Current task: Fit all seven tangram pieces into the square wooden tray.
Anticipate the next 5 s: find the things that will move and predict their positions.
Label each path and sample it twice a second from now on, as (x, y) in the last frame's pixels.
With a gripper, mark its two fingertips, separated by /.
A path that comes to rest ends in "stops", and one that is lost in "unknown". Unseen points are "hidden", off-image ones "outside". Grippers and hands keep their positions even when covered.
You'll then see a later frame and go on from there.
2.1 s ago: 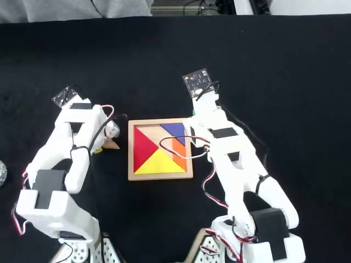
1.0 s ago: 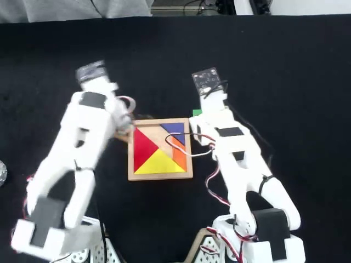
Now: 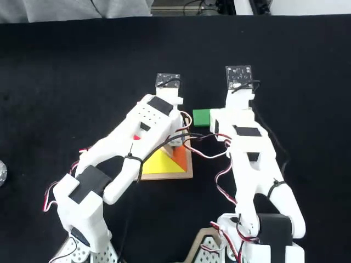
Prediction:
left gripper: (162, 146)/(173, 147) (161, 146)/(173, 146) (159, 146)/(172, 145) (154, 142)/(168, 141) (143, 131)/(158, 129) (137, 125)/(154, 123) (131, 120)/(149, 117) (85, 121)/(103, 115) (86, 123)/(103, 118) stops
right gripper: (227, 128)/(240, 127) (227, 128)/(240, 127) (227, 128)/(240, 127) (227, 128)/(240, 127) (227, 128)/(240, 127) (227, 128)/(240, 127) (227, 128)/(240, 127) (220, 118)/(241, 116) (195, 118)/(218, 115) (193, 119)/(212, 116) (194, 120)/(212, 117)

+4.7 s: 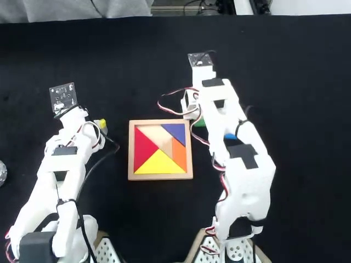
green square: (202, 117) (203, 119) (173, 125) (161, 137) (161, 136) (159, 138) (159, 138) (160, 138) (162, 138) (165, 141) (160, 138)
right gripper: (194, 119)/(212, 117) (195, 120)/(212, 117) (166, 129)/(181, 122) (155, 142)/(168, 131) (155, 142)/(168, 131) (152, 143)/(166, 132) (152, 144)/(166, 133) (153, 143)/(166, 132) (156, 143)/(169, 132) (159, 145)/(172, 134) (163, 140)/(176, 130)

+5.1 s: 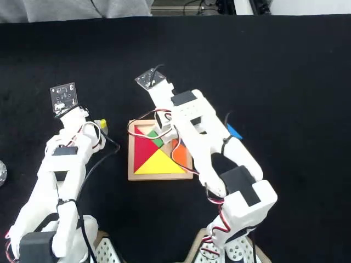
right gripper: (164, 139)/(177, 128) (155, 136)/(167, 125) (152, 137)/(164, 127) (183, 123)/(197, 115) (230, 134)/(246, 128) (230, 138)/(245, 129) (229, 138)/(241, 128) (228, 137)/(239, 128) (228, 137)/(238, 129) (224, 133)/(231, 125) (212, 125)/(218, 116)

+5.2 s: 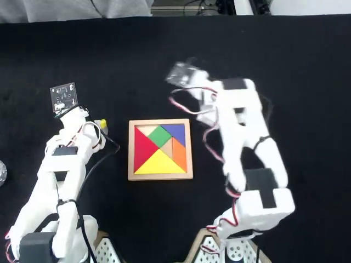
left gripper: (87, 125)/(104, 119) (75, 125)/(91, 117) (73, 125)/(89, 117) (73, 125)/(89, 117) (71, 121)/(88, 113) (58, 100)/(81, 95) (37, 80)/(67, 77) (13, 107)/(50, 101) (21, 145)/(57, 137) (63, 121)/(87, 119) (79, 141)/(99, 140)
right gripper: (207, 122)/(213, 112) (153, 129)/(153, 118) (148, 134)/(146, 124) (149, 132)/(148, 120) (164, 118)/(167, 105) (206, 103)/(211, 96) (243, 96)/(250, 94) (273, 155)/(282, 153) (294, 197)/(307, 196) (247, 127)/(266, 125) (215, 144)/(229, 141)

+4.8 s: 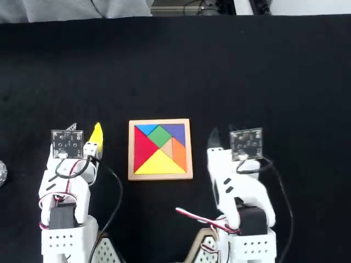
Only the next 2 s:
left gripper: (76, 123)/(98, 122) (83, 168)/(101, 168) (84, 170)/(102, 170) (85, 172)/(102, 172) (86, 174)/(103, 174)
right gripper: (216, 128)/(230, 125) (214, 169)/(228, 165) (220, 171)/(233, 169) (226, 174)/(238, 173) (231, 176)/(241, 176)

